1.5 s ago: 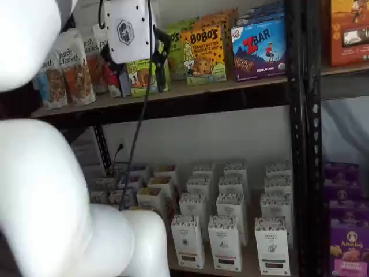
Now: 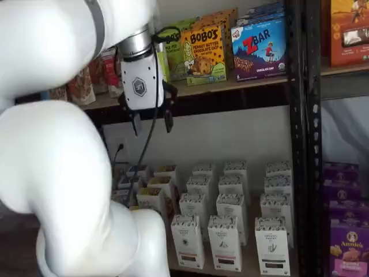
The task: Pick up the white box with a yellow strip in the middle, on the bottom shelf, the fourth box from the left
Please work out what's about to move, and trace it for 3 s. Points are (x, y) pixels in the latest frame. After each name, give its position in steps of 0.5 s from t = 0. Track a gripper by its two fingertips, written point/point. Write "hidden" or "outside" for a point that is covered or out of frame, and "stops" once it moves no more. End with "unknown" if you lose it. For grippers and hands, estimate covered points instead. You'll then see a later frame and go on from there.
gripper: (140, 128)/(169, 125) (138, 154)/(164, 152) (138, 166)/(163, 167) (143, 181)/(166, 182) (155, 190)/(178, 190) (161, 200)/(182, 200) (164, 210)/(185, 211)

